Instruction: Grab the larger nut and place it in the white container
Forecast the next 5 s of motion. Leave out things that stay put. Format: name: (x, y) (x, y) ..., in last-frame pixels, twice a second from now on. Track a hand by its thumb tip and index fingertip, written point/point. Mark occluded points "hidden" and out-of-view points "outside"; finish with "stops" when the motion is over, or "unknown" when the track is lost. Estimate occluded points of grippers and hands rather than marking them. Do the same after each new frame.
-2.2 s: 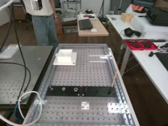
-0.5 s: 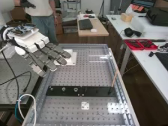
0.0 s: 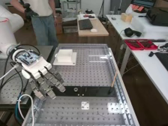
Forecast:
five-fingered robot hand: (62, 82)/(64, 91) (63, 83)/(69, 93) (66, 84)/(73, 95) (65, 86)/(71, 98) (65, 87)/(72, 98) (66, 87)/(72, 98) (66, 88)/(72, 99) (65, 89)/(72, 100) (65, 89)/(71, 100) (65, 89)/(72, 101) (65, 89)/(73, 101)
human hand, black glove on the left: (34, 13)/(38, 15) (35, 15)/(39, 18) (37, 18)/(40, 20) (36, 18)/(39, 20) (37, 18)/(40, 20) (37, 18)/(40, 21) (37, 19)/(40, 22) stops

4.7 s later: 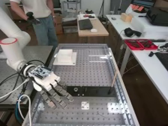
five-fingered robot hand: (65, 89)/(72, 101) (65, 89)/(73, 101) (67, 84)/(76, 94) (72, 62)/(82, 71) (75, 45)/(87, 48) (73, 46)/(83, 46) (72, 48)/(81, 48) (76, 39)/(86, 41) (80, 28)/(93, 32) (81, 27)/(94, 29) (82, 25)/(95, 26)
human hand, black glove on the left: (37, 20)/(40, 23) (38, 20)/(41, 23) (38, 16)/(42, 18) (39, 8)/(43, 9) (40, 8)/(44, 9) (40, 9)/(44, 10) (39, 9)/(44, 11) outside outside outside outside
human hand, bare on the right: (54, 23)/(55, 26) (54, 23)/(55, 26) (54, 23)/(55, 26) (54, 23)/(55, 26) (54, 23)/(55, 26) (54, 23)/(55, 26) (55, 23)/(56, 26) (66, 23)/(69, 25) (79, 23)/(85, 24) outside outside

